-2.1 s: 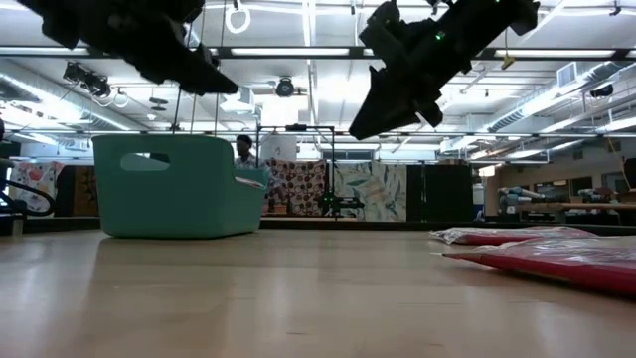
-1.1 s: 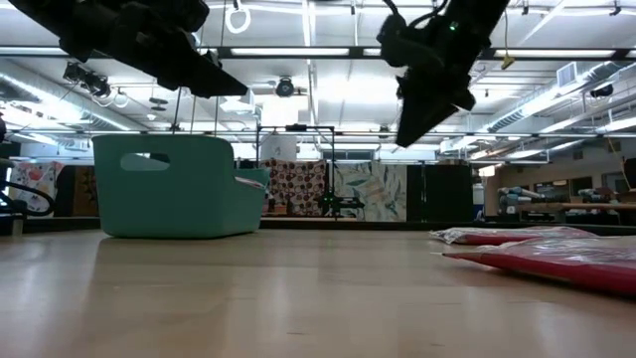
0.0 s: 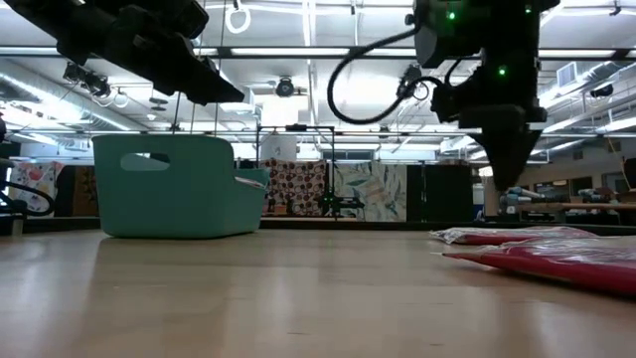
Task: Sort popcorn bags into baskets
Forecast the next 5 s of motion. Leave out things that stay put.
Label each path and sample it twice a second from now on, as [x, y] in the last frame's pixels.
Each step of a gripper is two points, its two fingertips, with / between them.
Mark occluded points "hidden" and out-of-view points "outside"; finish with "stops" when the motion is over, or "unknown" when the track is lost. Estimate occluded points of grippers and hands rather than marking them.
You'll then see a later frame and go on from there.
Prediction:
red popcorn bag: [588, 265] [588, 265] [588, 265] [588, 265] [592, 267] [596, 268] [597, 269] [598, 274] [542, 279] [517, 235] [505, 212]
robot's left gripper: [243, 98]/[234, 92] [244, 97]/[234, 92] [246, 82]/[225, 74] [276, 101]/[253, 94] [315, 151]/[286, 147] [361, 204]/[335, 210] [355, 244]/[327, 254] [387, 243]/[366, 251] [384, 268]/[361, 280] [358, 265]/[327, 273] [365, 268]/[337, 278]
robot's right gripper: [501, 192]/[509, 187] [545, 201]/[550, 202] [626, 150]/outside outside outside outside outside outside [578, 242]/[622, 284] [504, 195]/[539, 241] [409, 160]/[432, 198]

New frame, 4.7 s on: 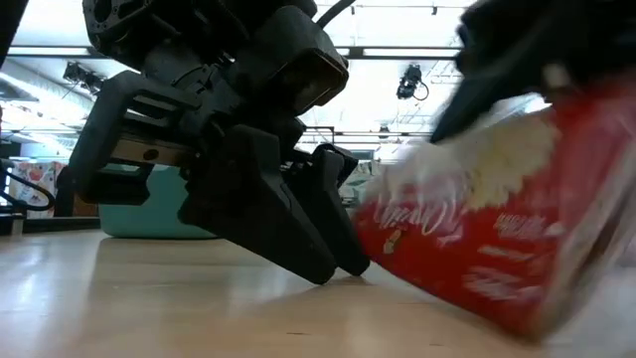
red popcorn bag: [509, 207] [502, 215] [497, 177] [482, 111] [394, 95] [331, 107] [269, 119] [207, 131] [199, 154] [199, 168] [199, 168]
robot's left gripper: [363, 269]/[334, 278] [355, 262]/[326, 271] [304, 161]/[286, 161] [260, 106]/[246, 101] [208, 50]/[197, 41] [176, 4]/outside outside outside outside outside [177, 98]/[177, 93]
robot's right gripper: [429, 147]/[458, 195] [426, 184]/[440, 206] [438, 154]/[442, 162] [444, 100]/[446, 107] [375, 80]/[377, 87] [297, 60]/[298, 65] [242, 74]/[243, 79] [216, 110]/[217, 113] [217, 139]/[222, 149] [213, 126]/[222, 143] [239, 115]/[248, 130]

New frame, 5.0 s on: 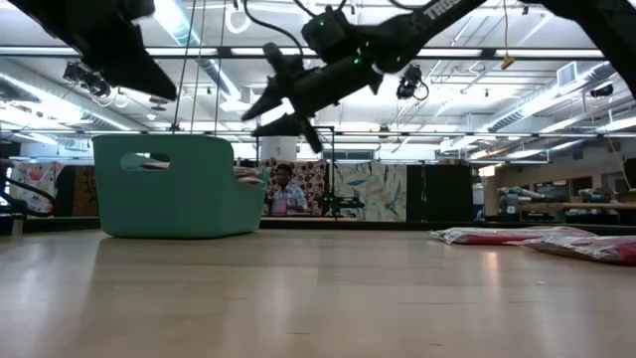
robot's left gripper: [177, 98]/[177, 93] [178, 146]/[181, 145] [203, 148]/[205, 149] [178, 149]/[178, 147] [204, 165]/[205, 167] [214, 148]/[214, 149] [215, 137]/[214, 136] [224, 108]/[220, 105] [220, 105]/[215, 99] stops
robot's right gripper: [239, 115]/[248, 130] [277, 150]/[287, 156] [269, 158]/[278, 160] [270, 162]/[277, 162] [247, 169]/[255, 167] [249, 170]/[258, 169] [307, 160]/[313, 158] [392, 146]/[395, 145] [501, 173]/[501, 176] [531, 222]/[539, 215] [521, 244]/[531, 230]

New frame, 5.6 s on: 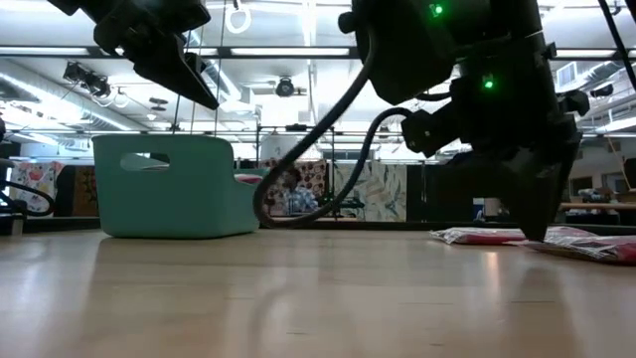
red popcorn bag: [594, 250] [596, 250] [606, 249] [611, 231] [597, 209] [598, 250] [598, 250] [598, 249] [600, 245] [596, 229] [534, 193]
robot's left gripper: [217, 107]/[211, 104] [217, 108]/[210, 104] [216, 108]/[210, 104] [212, 108]/[202, 104] [272, 114]/[258, 108] [329, 126]/[308, 130] [328, 144]/[311, 151] [319, 147]/[301, 153] [316, 151]/[298, 158] [318, 161]/[292, 165] [334, 154]/[305, 165]
robot's right gripper: [540, 240]/[550, 224] [541, 247]/[552, 231] [569, 257]/[576, 243] [578, 227]/[578, 226] [565, 165]/[565, 165] [552, 134]/[552, 134] [538, 197]/[544, 189] [557, 262]/[564, 242] [587, 267]/[588, 254] [571, 218]/[571, 217] [493, 142]/[493, 142]

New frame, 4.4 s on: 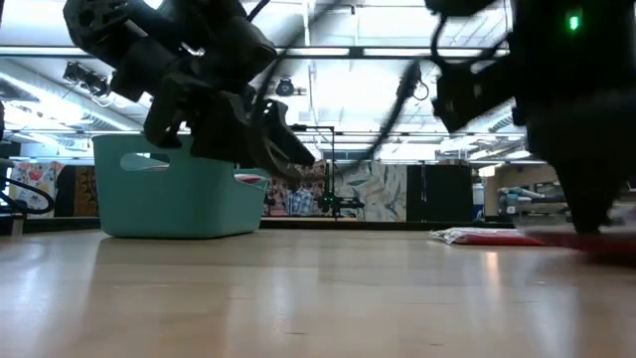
red popcorn bag: [608, 237] [546, 200] [504, 174] [480, 161] [463, 158] [442, 154] [376, 113] [287, 58] [215, 111] [189, 133] [183, 159]
robot's left gripper: [314, 162]/[290, 167] [331, 150]/[301, 160] [367, 142]/[343, 150] [399, 132]/[389, 139] [405, 108]/[388, 114] [398, 107]/[396, 107] [354, 81]/[353, 80] [275, 22]/[274, 20] [220, 81]/[220, 79] [197, 104]/[198, 102] [181, 130]/[187, 121]
robot's right gripper: [593, 235]/[593, 234] [508, 155]/[508, 154] [433, 93]/[433, 93] [420, 86]/[420, 86] [409, 81]/[409, 81] [396, 65]/[396, 66] outside [412, 22]/[420, 22] [406, 64]/[417, 60] [395, 84]/[408, 83] [383, 81]/[396, 81]

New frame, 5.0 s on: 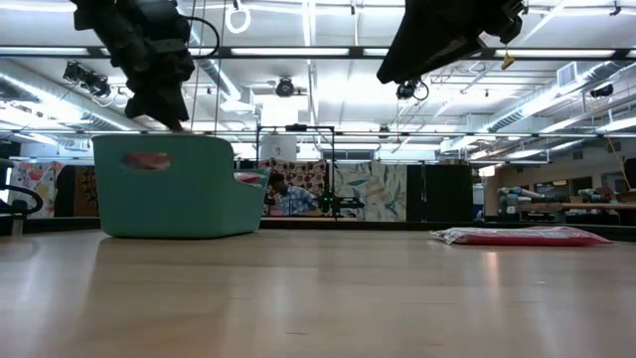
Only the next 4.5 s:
red popcorn bag: [521, 237] [521, 237] [521, 237] [521, 237] [521, 237] [521, 237] [514, 235] [495, 227] [426, 190] [396, 164]
robot's left gripper: [181, 130]/[187, 121] [220, 70]/[219, 52] [237, 80]/[231, 61] [236, 69]/[226, 46] [241, 87]/[231, 67] [256, 116]/[243, 97] [269, 107]/[256, 88] [274, 111]/[261, 94] [301, 113]/[296, 95] [323, 117]/[320, 91]
robot's right gripper: [383, 81]/[396, 81] [424, 122]/[433, 117] [480, 167]/[481, 163] [474, 199]/[474, 196] [504, 205]/[502, 199] [551, 214]/[561, 212] [557, 242]/[570, 241] [540, 234]/[541, 234] [454, 149]/[455, 149] [412, 112]/[412, 112]

